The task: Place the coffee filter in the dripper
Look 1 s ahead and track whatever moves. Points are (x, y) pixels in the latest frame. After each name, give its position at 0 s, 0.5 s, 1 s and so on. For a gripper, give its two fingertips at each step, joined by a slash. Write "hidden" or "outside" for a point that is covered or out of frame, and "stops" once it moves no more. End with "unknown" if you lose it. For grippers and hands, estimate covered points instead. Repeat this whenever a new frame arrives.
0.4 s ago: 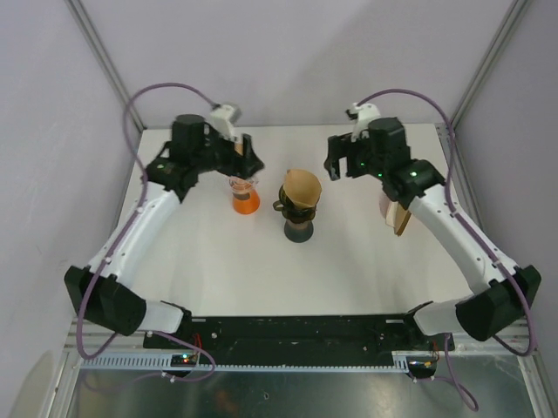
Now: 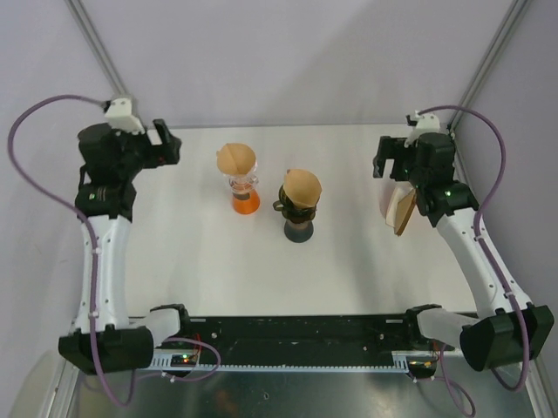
robot's left gripper: (148, 142)/(180, 140) (137, 208)/(167, 201) (148, 214)/(176, 206)
robot's right gripper: (375, 160)/(408, 159) (389, 180)/(421, 185) (388, 187)/(419, 192)

